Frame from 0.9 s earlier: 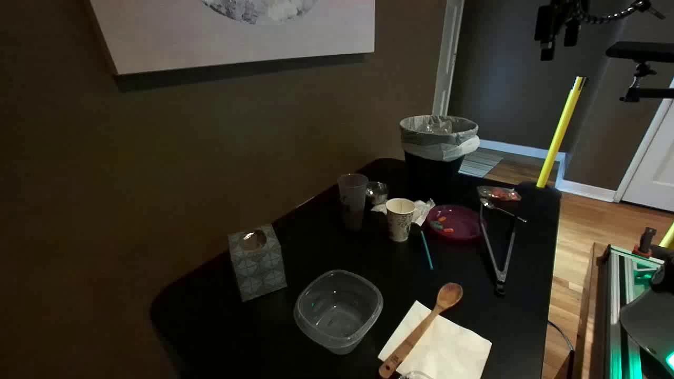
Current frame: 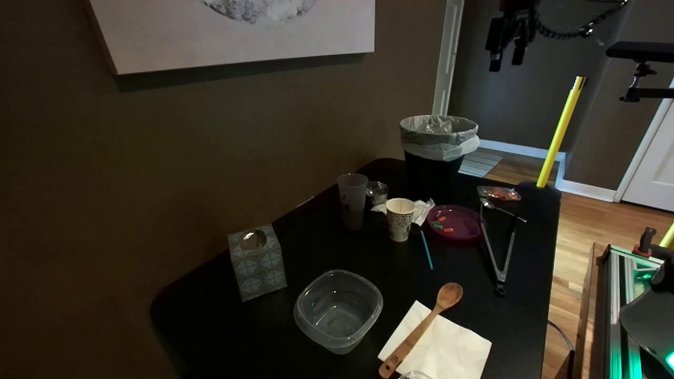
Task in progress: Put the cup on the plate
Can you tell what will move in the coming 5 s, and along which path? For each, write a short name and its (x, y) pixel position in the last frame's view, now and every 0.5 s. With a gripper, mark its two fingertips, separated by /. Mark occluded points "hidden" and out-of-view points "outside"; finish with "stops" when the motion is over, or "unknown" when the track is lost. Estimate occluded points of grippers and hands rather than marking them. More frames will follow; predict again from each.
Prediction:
gripper: (518, 64)/(498, 71) (495, 71)/(474, 77) (461, 106)/(431, 108) (457, 108)/(427, 110) (437, 138)/(407, 139) (416, 171)/(389, 173) (423, 179)/(397, 182) (432, 191)/(406, 194) (436, 205)/(407, 207) (432, 209)/(407, 208) (418, 211)/(410, 211)

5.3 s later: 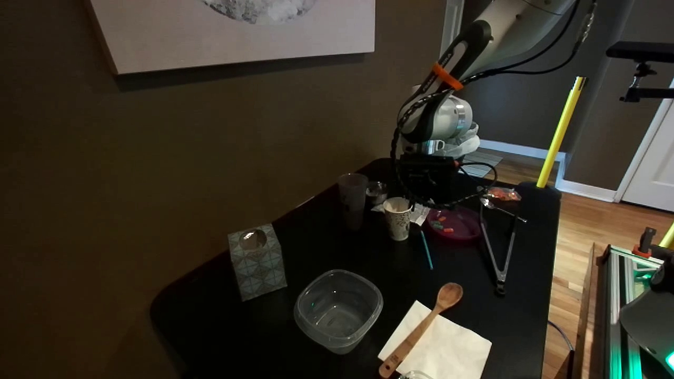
patterned paper cup: (397, 218) (398, 216) (409, 213) (426, 211) (442, 209) (456, 206) (462, 206) (464, 204) (462, 200) (459, 206) (458, 209)
gripper: (412, 210)/(411, 210) (411, 208)/(410, 208) (422, 205)/(421, 205) (446, 211)/(445, 211) (455, 207)/(454, 207) (473, 203)/(472, 202) (476, 205)/(475, 204) (478, 201)/(477, 201) (473, 198)/(473, 197) (471, 204)/(470, 203) (475, 211)/(464, 203)

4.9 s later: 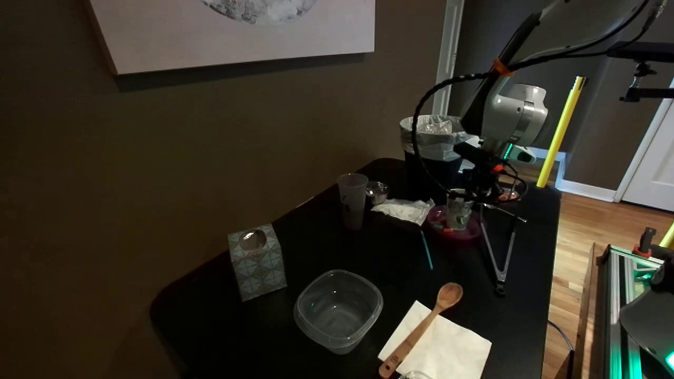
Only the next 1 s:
gripper: (473, 210)/(466, 204) (484, 211)/(465, 197) (482, 203)/(456, 186)

